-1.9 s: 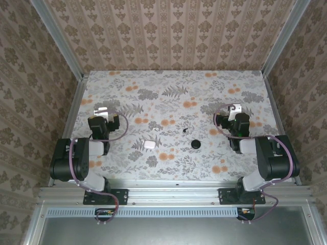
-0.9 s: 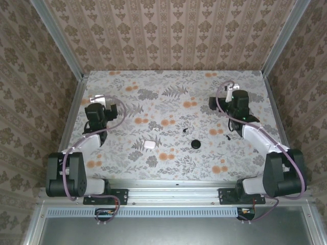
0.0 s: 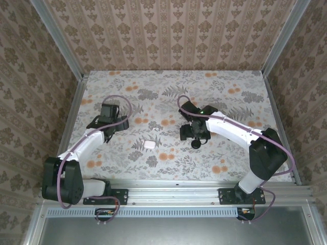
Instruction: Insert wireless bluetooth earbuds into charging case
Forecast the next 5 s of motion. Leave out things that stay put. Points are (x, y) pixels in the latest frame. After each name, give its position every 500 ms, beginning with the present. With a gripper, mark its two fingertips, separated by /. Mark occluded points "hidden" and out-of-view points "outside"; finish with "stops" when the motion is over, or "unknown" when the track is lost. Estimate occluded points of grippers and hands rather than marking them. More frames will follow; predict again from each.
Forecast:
round black charging case: (196, 144) (196, 144) (196, 144) hidden hidden hidden hidden hidden hidden hidden (163, 123)
robot's left gripper: (108, 124)/(124, 120) (108, 124)/(124, 121) (111, 124)/(127, 121) (122, 119)/(136, 118) (140, 115)/(151, 117) (147, 114)/(154, 119) (158, 119)/(164, 128) (158, 117)/(163, 126) (161, 121)/(163, 124) (160, 123)/(161, 125) (162, 124)/(162, 126)
robot's right gripper: (186, 138)/(201, 137) (191, 141)/(205, 141) (191, 144)/(201, 144) (187, 139)/(195, 139) (179, 124)/(185, 125) (175, 116)/(180, 118) (164, 118)/(168, 119) (159, 121)/(163, 121) (159, 120)/(163, 120) (169, 119)/(176, 115) (174, 126)/(180, 116)

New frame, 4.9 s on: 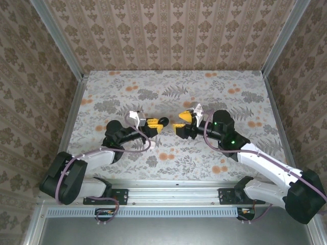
round black charging case: (163, 122) (165, 125) (166, 128) (167, 131) (167, 131) (167, 130) (171, 131) (176, 134) (174, 138) (172, 142) (170, 144)
robot's left gripper: (162, 123)/(162, 125) (163, 126)/(163, 128) (165, 129)/(165, 131) (166, 132)/(166, 134) (165, 132)/(166, 134) (165, 131)/(165, 133) (163, 130)/(164, 135) (166, 134)/(168, 147) (168, 140)/(170, 152) (169, 143)/(170, 151) (169, 145)/(170, 147)
robot's right gripper: (173, 125)/(179, 116) (180, 133)/(183, 120) (179, 133)/(181, 119) (173, 131)/(171, 121) (171, 136)/(169, 125) (170, 131)/(169, 122) (168, 132)/(168, 129) (179, 136)/(179, 133) (177, 144)/(176, 141) (174, 146)/(173, 142) (173, 146)/(172, 142)

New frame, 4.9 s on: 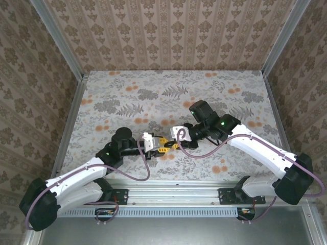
round black charging case: (170, 144) (170, 142) (170, 139) (170, 137) (173, 141) (177, 145) (177, 146) (175, 144) (173, 142) stops
robot's left gripper: (169, 144)/(170, 149) (168, 139)/(169, 141) (170, 137)/(170, 139) (169, 137)/(169, 140) (167, 134)/(169, 146) (168, 139)/(170, 150) (171, 142)/(172, 152) (173, 145)/(173, 149) (172, 142)/(172, 145) (172, 140)/(172, 143) (171, 139)/(172, 148)
robot's right gripper: (173, 146)/(172, 143) (180, 144)/(180, 135) (176, 144)/(174, 133) (173, 142)/(172, 137) (175, 140)/(174, 137) (186, 146)/(186, 143) (181, 148)/(181, 145) (178, 148)/(178, 144) (180, 144)/(179, 137) (178, 145)/(176, 138) (176, 141)/(176, 139)

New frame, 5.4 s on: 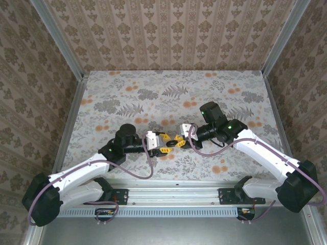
round black charging case: (172, 143) (171, 142) (171, 142) (171, 142) (171, 140) (170, 138) (169, 135) (166, 132) (163, 130) (160, 129) (158, 129)
robot's left gripper: (171, 140)/(172, 149) (171, 140)/(172, 149) (171, 142)/(172, 146) (171, 142)/(172, 145) (171, 141)/(171, 144) (170, 141)/(171, 144) (170, 139)/(170, 142) (166, 133)/(167, 136) (163, 133)/(165, 135) (160, 132)/(161, 134) (158, 132)/(160, 134)
robot's right gripper: (176, 145)/(176, 142) (175, 143)/(175, 141) (175, 145)/(174, 141) (173, 144)/(172, 136) (173, 142)/(172, 134) (173, 135)/(173, 126) (173, 134)/(173, 125) (173, 128)/(174, 120) (182, 122)/(188, 117) (186, 117)/(189, 108) (188, 123)/(186, 115)

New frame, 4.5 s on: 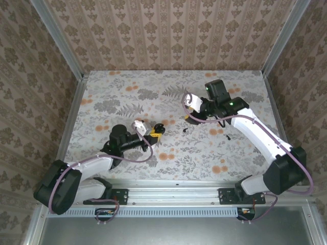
round black charging case: (159, 129) (157, 129) (154, 129) (153, 128) (153, 128) (153, 129) (153, 129) (155, 130) (166, 124) (171, 122) (171, 122)
small black earbud: (185, 130) (185, 130) (185, 130) (185, 130) (185, 130) (184, 130) (183, 130) hidden (183, 122) (183, 119) (175, 120)
robot's left gripper: (160, 132)/(161, 134) (158, 132)/(159, 135) (155, 131)/(156, 134) (154, 131)/(155, 133) (154, 131)/(155, 133) (153, 131)/(155, 133) (153, 132)/(155, 134) (155, 133)/(156, 135) (167, 128)/(168, 131) (172, 125)/(174, 128) (172, 124)/(174, 127)
robot's right gripper: (186, 118)/(189, 108) (188, 123)/(186, 115) (186, 129)/(182, 123) (187, 131)/(183, 126) (187, 132)/(184, 128) (186, 132)/(183, 129) (185, 132)/(184, 129) (182, 131)/(181, 128) (184, 127)/(184, 124) (183, 121)/(184, 119) (175, 125)/(175, 122)

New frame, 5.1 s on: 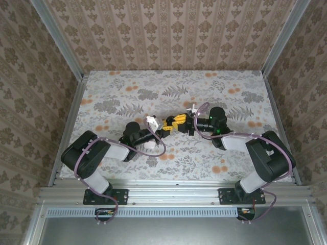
round black charging case: (171, 121) (170, 121) (170, 122) (170, 123) (169, 124) (169, 123) (170, 125) (172, 129) (175, 132) (176, 127) (177, 125)
small black earbud: (173, 120) (170, 120) (169, 121) (169, 122) (169, 123) (169, 124) (170, 125) (172, 130) (175, 132) (177, 128) (178, 126)
robot's left gripper: (172, 124)/(174, 126) (172, 124)/(173, 126) (171, 126)/(172, 128) (171, 126)/(172, 128) (171, 126)/(172, 128) (170, 126)/(172, 128) (171, 128)/(172, 131) (172, 134)/(173, 136) (175, 135)/(176, 138) (176, 131)/(177, 133) (177, 128)/(178, 130)
robot's right gripper: (173, 123)/(173, 121) (170, 121)/(171, 119) (170, 123)/(171, 121) (169, 125)/(169, 122) (169, 126)/(169, 123) (170, 128)/(170, 122) (179, 133)/(181, 126) (187, 134)/(191, 128) (191, 132)/(197, 128) (203, 124)/(212, 125) (223, 124)/(231, 129)

